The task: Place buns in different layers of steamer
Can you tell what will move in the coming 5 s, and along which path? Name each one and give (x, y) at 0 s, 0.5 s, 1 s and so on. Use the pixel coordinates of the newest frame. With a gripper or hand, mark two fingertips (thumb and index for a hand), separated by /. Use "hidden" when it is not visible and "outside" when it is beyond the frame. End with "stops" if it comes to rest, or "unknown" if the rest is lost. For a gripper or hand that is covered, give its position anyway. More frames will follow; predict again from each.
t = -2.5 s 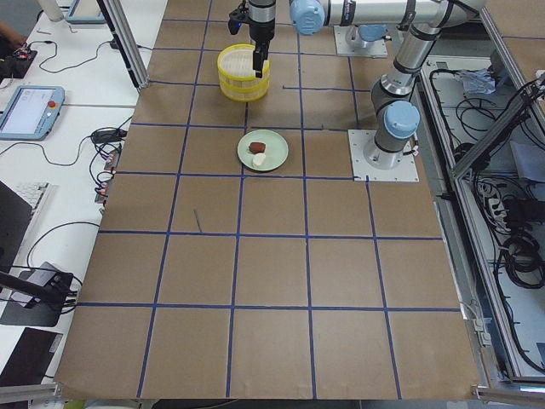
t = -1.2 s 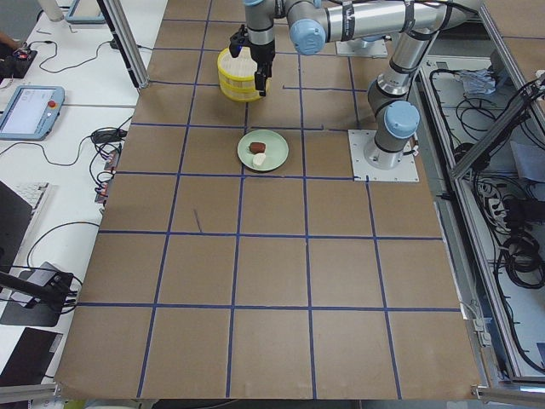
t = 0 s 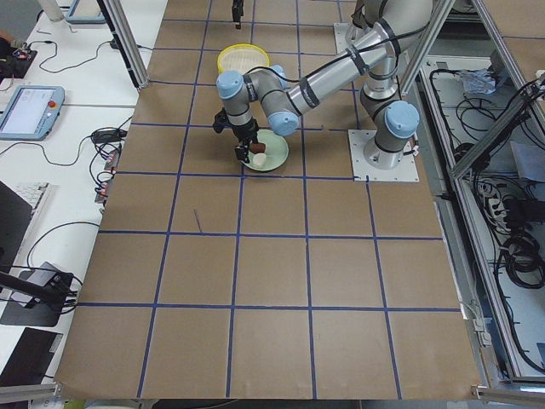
white bun: (259, 159) (259, 159) (259, 159) (258, 159) (257, 160) (256, 161) (251, 150) (241, 129) (237, 113) (237, 99) (236, 85)
yellow steamer layer: (244, 66) (244, 66) (243, 66) (242, 64) (242, 54) (242, 35) (243, 22) (243, 14) stops
human hand: outside outside outside outside (14, 31)/(23, 33) (24, 34)/(33, 35) (29, 35)/(38, 35) (30, 34)/(39, 31) (32, 33)/(41, 30) (35, 32)/(43, 31) (39, 30)/(46, 32)
robot's left gripper: (249, 163)/(257, 145) (257, 164)/(264, 147) (255, 166)/(262, 150) (254, 168)/(260, 153) (257, 163)/(259, 159) (258, 161)/(258, 161) (251, 156)/(251, 156) (241, 138)/(242, 138) (239, 101)/(239, 100) (239, 74)/(239, 74) (241, 71)/(240, 63)
robot's right gripper: (239, 33)/(242, 21) (241, 46)/(243, 34) (241, 54)/(244, 42) (244, 52)/(245, 46) (246, 44)/(246, 43) (247, 25)/(247, 23) outside stops

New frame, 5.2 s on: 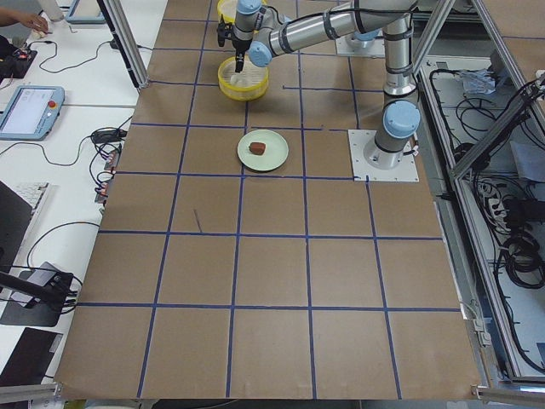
brown bun: (257, 147) (257, 147) (257, 147) (257, 147) (253, 144) (248, 140) (244, 129) (244, 95) (244, 60) (242, 49) (239, 44)
yellow steamer layer: (242, 13) (240, 19) (238, 26) (235, 54) (236, 58) (237, 62) (238, 65) stops
human hand: (40, 30)/(47, 32) (37, 31)/(44, 34) (34, 32)/(41, 35) (35, 33)/(43, 35) (35, 34)/(44, 35) (36, 35)/(44, 36) (36, 36)/(44, 36) (36, 36)/(44, 36) (36, 36)/(44, 36) (28, 30)/(36, 29) (19, 23)/(26, 21)
robot's left gripper: (239, 72)/(239, 59) (222, 98)/(228, 82) (233, 126)/(240, 110) (252, 150)/(260, 134) (257, 154)/(264, 138) (256, 147)/(258, 143) (242, 129)/(243, 127) (245, 91)/(245, 89) (245, 55)/(246, 54) (246, 43)/(246, 41) (242, 45)/(243, 43)
robot's right gripper: outside outside (241, 7)/(241, 6) (241, 35)/(242, 34) (244, 46)/(244, 45) (245, 48)/(245, 47) (247, 48)/(247, 47) (248, 48)/(248, 47) (248, 49)/(249, 47) (243, 42)/(247, 30) (244, 10)/outside

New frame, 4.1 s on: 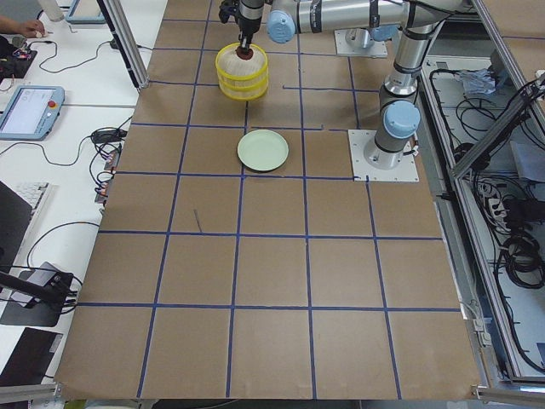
brown bun: (244, 53) (242, 48) (239, 43) hidden hidden (244, 65) (243, 69) stops
human hand: (36, 36)/(44, 36) (26, 29)/(34, 27) (16, 21)/(24, 19) outside outside outside outside outside outside outside outside
robot's left gripper: (245, 51)/(246, 50) (246, 43)/(247, 41) (241, 44)/(241, 43) (236, 49)/(241, 38) (235, 52)/(244, 33) (235, 52)/(244, 33) (232, 49)/(243, 31) (238, 55)/(248, 37) (251, 75)/(257, 56) (253, 90)/(257, 72) (253, 90)/(257, 73)
robot's right gripper: (248, 50)/(249, 46) (242, 36)/(246, 23) (246, 4)/outside outside stops

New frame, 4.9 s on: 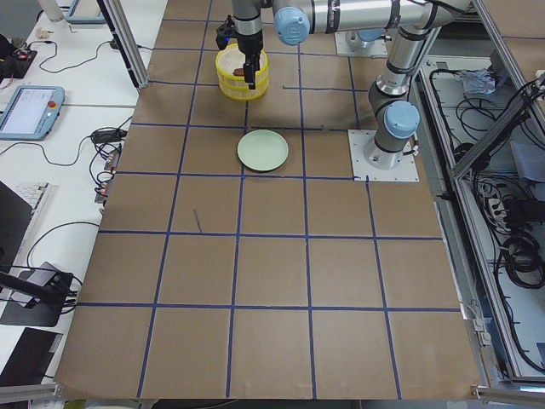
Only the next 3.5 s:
human hand: outside outside outside outside outside outside (32, 26)/(38, 28) (14, 18)/(21, 17)
robot's left gripper: (253, 90)/(257, 73) (254, 89)/(258, 72) (254, 89)/(258, 72) (255, 88)/(259, 71) (255, 88)/(259, 70) (252, 86)/(256, 69) (253, 78)/(258, 59) (256, 78)/(260, 59)

